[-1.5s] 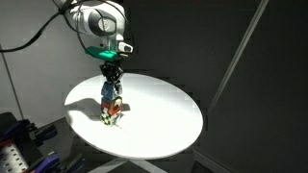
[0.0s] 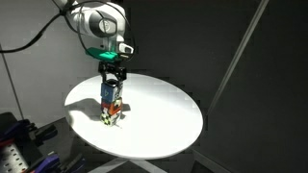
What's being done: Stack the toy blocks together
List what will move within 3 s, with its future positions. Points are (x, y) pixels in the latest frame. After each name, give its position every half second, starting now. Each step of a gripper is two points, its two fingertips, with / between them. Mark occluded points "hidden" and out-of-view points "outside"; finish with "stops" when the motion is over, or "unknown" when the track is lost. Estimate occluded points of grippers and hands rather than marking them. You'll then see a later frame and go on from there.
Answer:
gripper: (119, 87)/(105, 82) (118, 86)/(104, 81) (114, 81)/(100, 75) (111, 79)/(98, 72) (104, 77)/(92, 70) (99, 74)/(86, 68) (97, 73)/(84, 67)

